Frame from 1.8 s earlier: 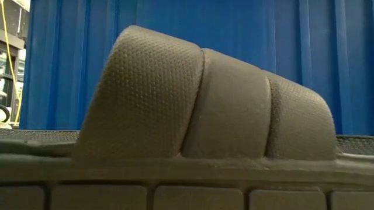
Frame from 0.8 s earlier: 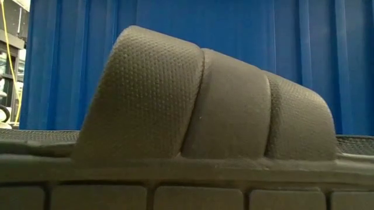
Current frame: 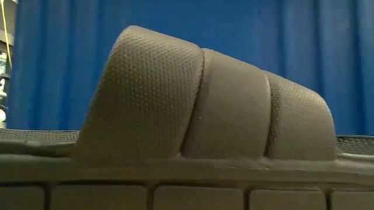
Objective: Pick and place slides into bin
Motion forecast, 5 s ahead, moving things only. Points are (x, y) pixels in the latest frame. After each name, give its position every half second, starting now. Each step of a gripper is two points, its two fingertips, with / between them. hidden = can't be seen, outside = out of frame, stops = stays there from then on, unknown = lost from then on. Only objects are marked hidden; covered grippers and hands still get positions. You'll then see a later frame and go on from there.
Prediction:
blue plastic bin: (195, 79) (182, 80) stops

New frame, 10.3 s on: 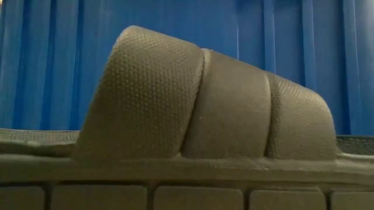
dark gray slide sandal: (193, 137) (193, 137) (193, 137) (193, 137) (193, 137) (193, 137) (193, 137) (193, 137) (193, 137) (193, 137) (195, 127)
blue plastic bin: (182, 80) (195, 62) (195, 72) (195, 79) stops
black robot gripper: outside outside outside outside outside outside outside outside (38, 72)/(30, 72) (120, 90)/(108, 88) (132, 146)/(119, 139)

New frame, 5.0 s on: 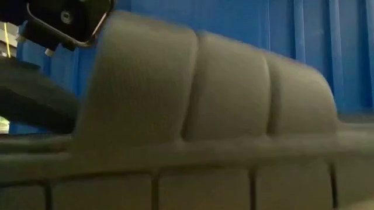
dark gray slide sandal: (195, 127) (195, 130) (184, 82) hidden hidden hidden hidden hidden hidden hidden hidden
black robot gripper: (132, 146)/(119, 139) (183, 97)/(190, 80) outside outside outside outside outside outside outside outside outside

